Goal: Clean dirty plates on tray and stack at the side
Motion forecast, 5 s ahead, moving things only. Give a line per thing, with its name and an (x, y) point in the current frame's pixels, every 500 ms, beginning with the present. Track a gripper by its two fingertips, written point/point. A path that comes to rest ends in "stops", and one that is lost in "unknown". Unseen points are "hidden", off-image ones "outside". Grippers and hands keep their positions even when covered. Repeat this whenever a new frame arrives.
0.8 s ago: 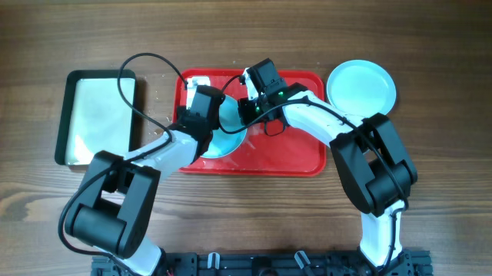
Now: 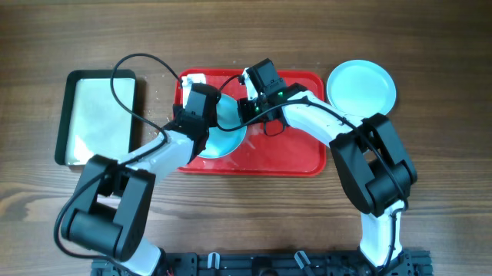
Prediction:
light blue plate: (216, 126) (219, 108) (221, 90) (250, 84) (298, 85) (345, 86) (362, 89) stops
green and yellow sponge: hidden hidden (105, 125) (105, 125) (105, 125) (105, 125) hidden (92, 123) hidden hidden hidden
robot's left gripper: (196, 102)/(196, 102) (177, 95)/(177, 95) (101, 116)/(101, 116) (101, 120)/(101, 120) (101, 120)/(101, 120) (101, 120)/(101, 120) (99, 112)/(99, 112) (77, 119)/(97, 89) (80, 130)/(104, 99) (85, 132)/(108, 101) (86, 133)/(108, 102)
robot's right gripper: (242, 113)/(242, 113) (241, 113)/(241, 113) (249, 61)/(249, 61) (229, 52)/(229, 51) (271, 65)/(271, 65) (401, 79)/(402, 79) (363, 77)/(383, 88) (308, 78)/(340, 82) (322, 125)/(357, 128) (319, 115)/(353, 118) (342, 137)/(376, 132)

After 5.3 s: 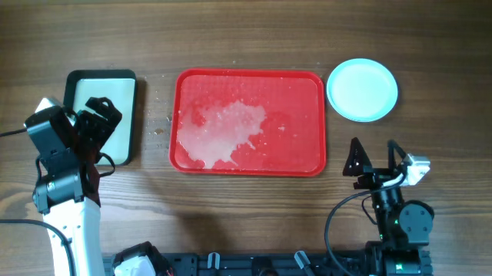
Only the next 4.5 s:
robot's left gripper: (86, 133)/(108, 102) (86, 133)/(108, 102) (86, 132)/(108, 102) (118, 136)/(156, 127) (120, 146)/(159, 141) (119, 148)/(159, 143) stops

